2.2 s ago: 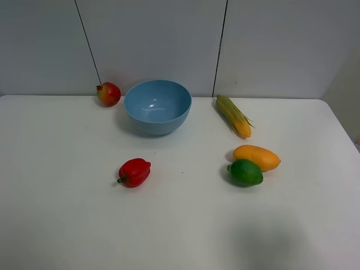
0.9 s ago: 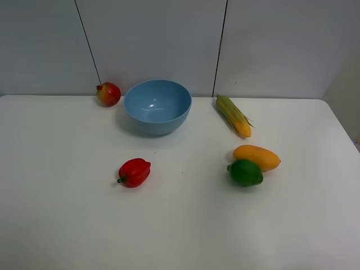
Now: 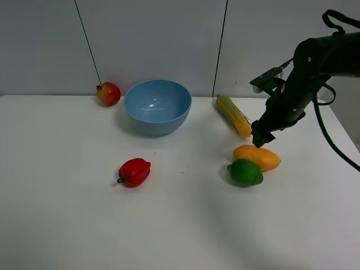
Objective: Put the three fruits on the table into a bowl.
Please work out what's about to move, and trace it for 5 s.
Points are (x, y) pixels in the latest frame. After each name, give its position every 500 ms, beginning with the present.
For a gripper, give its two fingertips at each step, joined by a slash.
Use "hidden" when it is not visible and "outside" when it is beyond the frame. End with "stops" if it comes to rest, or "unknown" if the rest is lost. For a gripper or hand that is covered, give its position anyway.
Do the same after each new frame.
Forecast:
orange mango: (256, 157) (257, 158) (258, 159) (260, 160) (263, 152) (260, 133) (209, 44) (186, 78) (162, 111) stops
right gripper: (257, 145)/(255, 125) (251, 153)/(250, 135) (250, 157)/(252, 140) (249, 160)/(255, 145) (250, 156)/(256, 141) (245, 139)/(249, 123) (193, 48)/(196, 27) (167, 59)/(169, 40) (141, 71)/(142, 53) (169, 85)/(169, 63) (208, 142)/(207, 124)

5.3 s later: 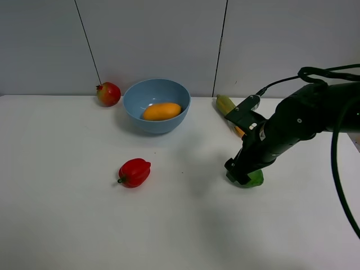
green lime: (246, 173) (246, 173) (247, 174) (211, 112) (169, 79) (143, 103) (146, 109) stops
right gripper: (233, 179)/(231, 163) (235, 183)/(234, 165) (229, 184)/(235, 167) (194, 117)/(200, 101) (153, 79)/(158, 65) (142, 59)/(142, 39) outside outside outside outside outside

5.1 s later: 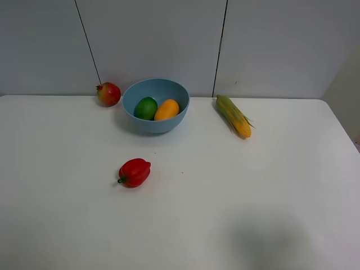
left gripper: outside outside outside outside outside outside (38, 52)/(22, 30) (86, 69)/(80, 51) (108, 80)/(104, 65) (115, 85)/(112, 72) (119, 92)/(116, 80)

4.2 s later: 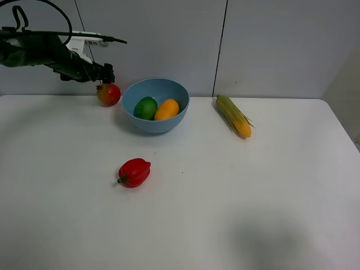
red pomegranate: (109, 94) (109, 94) (109, 94) (109, 94) (94, 67) (119, 55) (164, 87) (157, 100) (148, 113) stops
left gripper: (112, 81)/(109, 66) (117, 88)/(114, 75) (120, 95)/(117, 83) (121, 96)/(117, 85) (107, 68)/(102, 56) (134, 56)/(127, 40) (177, 89)/(173, 73) (176, 89)/(172, 73) (146, 3)/(139, 0) outside outside

